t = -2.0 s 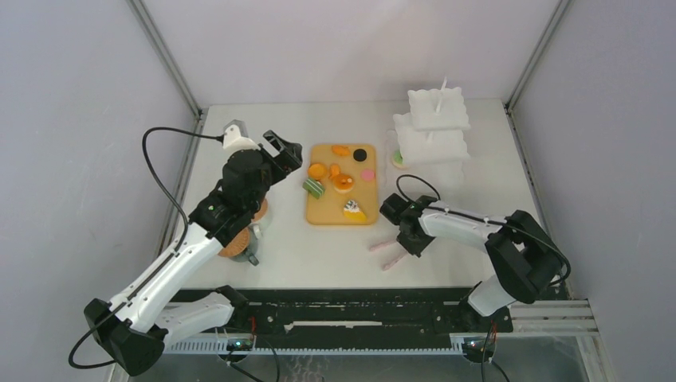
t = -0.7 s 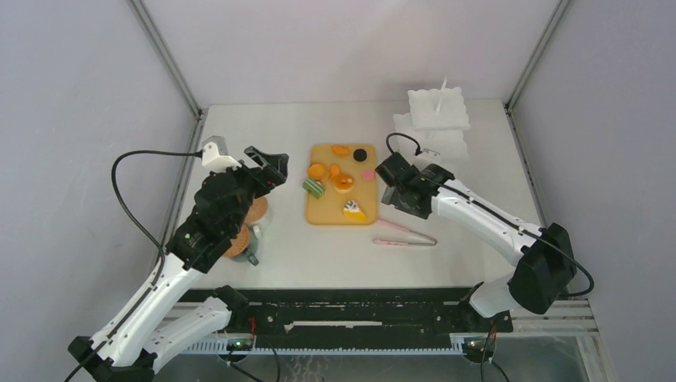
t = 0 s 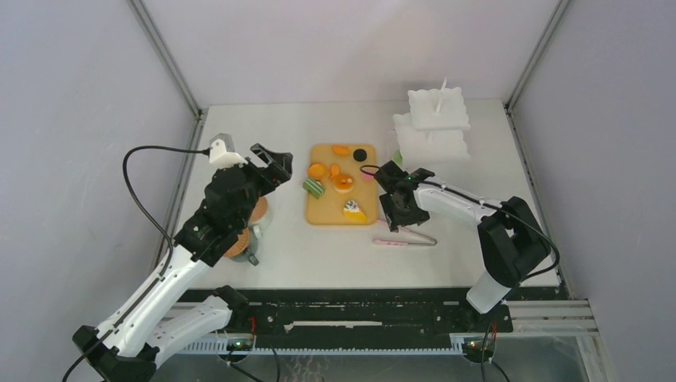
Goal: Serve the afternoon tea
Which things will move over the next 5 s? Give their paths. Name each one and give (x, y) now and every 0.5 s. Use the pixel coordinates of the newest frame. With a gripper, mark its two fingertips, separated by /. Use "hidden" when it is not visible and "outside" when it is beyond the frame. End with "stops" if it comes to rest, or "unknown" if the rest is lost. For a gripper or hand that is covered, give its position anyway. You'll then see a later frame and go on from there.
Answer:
left gripper: (255, 147)/(290, 156) (256, 146)/(290, 155) (262, 142)/(293, 154) (263, 134)/(294, 146) stops
right gripper: (392, 230)/(418, 223) (400, 229)/(412, 226) (402, 230)/(413, 227) (394, 220)/(418, 217) (395, 228)/(420, 225) (393, 234)/(419, 230) (393, 237)/(418, 233) (393, 238)/(418, 234) (393, 242)/(415, 238) (392, 243)/(407, 239) (395, 240)/(408, 237)

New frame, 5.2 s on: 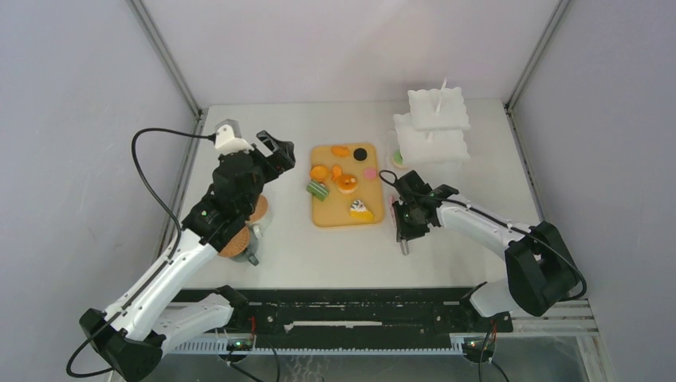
pink-tipped metal tongs: (399, 224) (383, 231) (381, 235) (383, 237) (385, 237) (385, 237) (383, 233) (377, 229) (373, 224) (389, 219) (412, 214)
right gripper: (397, 238)/(410, 236) (383, 245)/(397, 240) (383, 251)/(397, 245) (387, 252)/(400, 245) (389, 252)/(402, 246) (389, 252)/(402, 245) (386, 248)/(399, 241) (380, 244)/(393, 237) (375, 240)/(388, 233) (389, 235)/(402, 230) (408, 229)/(422, 227)

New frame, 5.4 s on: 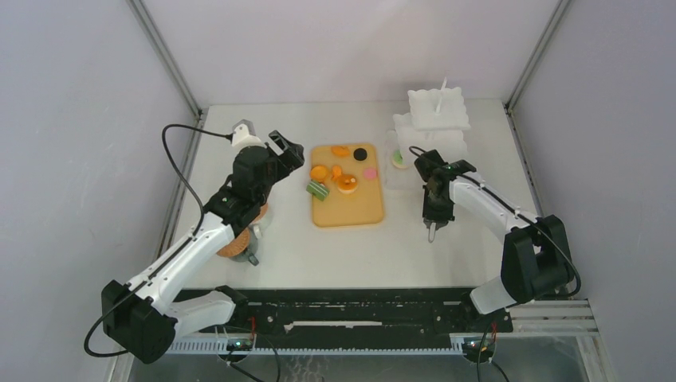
pink-tipped metal tongs: (432, 209) (435, 200) (439, 190) (441, 183) (442, 182) (443, 180) (443, 181) (444, 185) (444, 188) (440, 189) (416, 196)
right gripper: (426, 225)/(439, 225) (428, 215)/(442, 216) (431, 206)/(445, 207) (433, 198)/(447, 199) (433, 197)/(447, 199) (434, 196)/(448, 199) (434, 198)/(448, 200) (433, 203)/(451, 206) (432, 206)/(451, 208) (429, 207)/(449, 209) (410, 215)/(430, 214)

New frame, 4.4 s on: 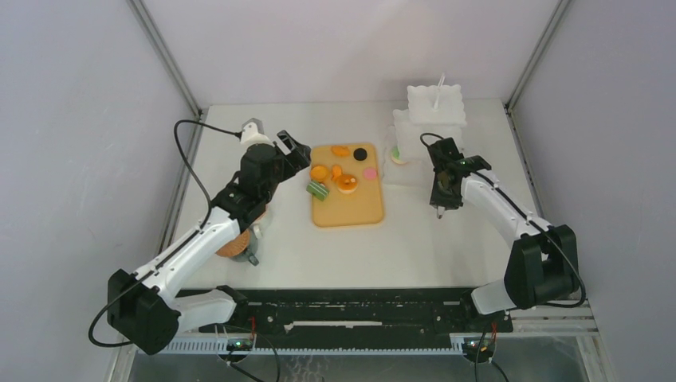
pink-tipped metal tongs: (443, 188) (423, 194) (377, 206) (340, 217) (341, 220) (340, 215) (337, 210) (337, 206) (334, 202) (336, 203) (352, 200)
green striped cake: (318, 190) (318, 190) (318, 190) (318, 190) (318, 190) (318, 190) (318, 188) (319, 186) (319, 185) (320, 185) (336, 180)
left gripper: (281, 133)/(308, 148) (277, 132)/(306, 147) (269, 137)/(299, 150) (262, 141)/(293, 153) (261, 141)/(293, 153) (264, 140)/(294, 154) (264, 140)/(294, 154) (265, 141)/(295, 155) (264, 143)/(293, 157) stops
right gripper: (431, 206)/(451, 208) (415, 213)/(435, 213) (375, 224)/(394, 220) (342, 233)/(360, 226) (343, 235)/(361, 228) (344, 230)/(361, 222) (341, 223)/(357, 216) (341, 220)/(356, 213) (339, 216)/(352, 210) (341, 217)/(354, 211) (356, 215)/(370, 210)

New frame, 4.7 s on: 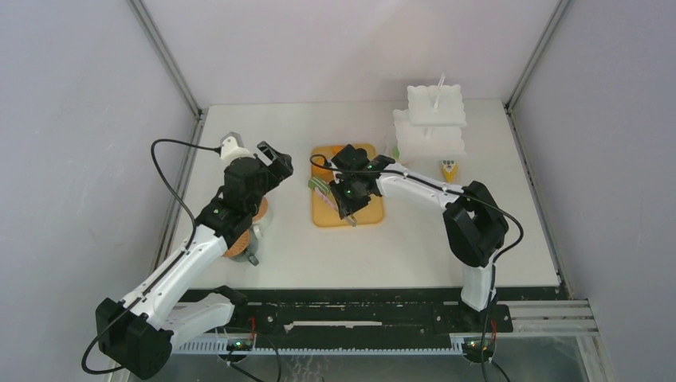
pink-tipped metal tongs: (337, 203) (360, 198) (383, 192) (406, 184) (410, 187) (407, 177) (406, 172) (405, 167) (403, 171) (399, 174) (399, 175)
green striped cake: (319, 186) (345, 177) (371, 169) (398, 161) hidden hidden hidden hidden hidden hidden hidden
right gripper: (341, 216)/(355, 210) (364, 215)/(377, 210) (383, 209)/(397, 206) (401, 201)/(416, 200) (404, 204)/(419, 203) (399, 194)/(414, 194) (397, 189)/(412, 189) (395, 184)/(409, 185) (393, 187)/(408, 188) (389, 190)/(404, 191) (389, 192)/(405, 193)

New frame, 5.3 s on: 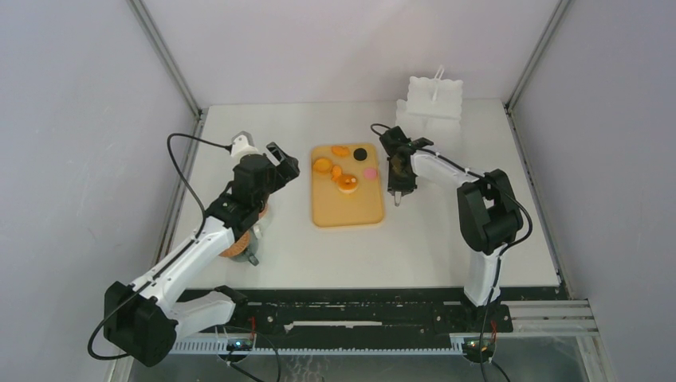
pink-tipped metal tongs: (400, 176) (400, 178) (396, 184) (396, 186) stops
right gripper: (390, 193)/(406, 193) (388, 193)/(408, 193) (382, 198)/(406, 198) (384, 204)/(407, 204) (384, 206)/(407, 206) (381, 203)/(404, 205) (380, 202)/(404, 204) (380, 200)/(403, 203) (381, 200)/(400, 202) (384, 203)/(402, 205) (386, 205)/(404, 205)

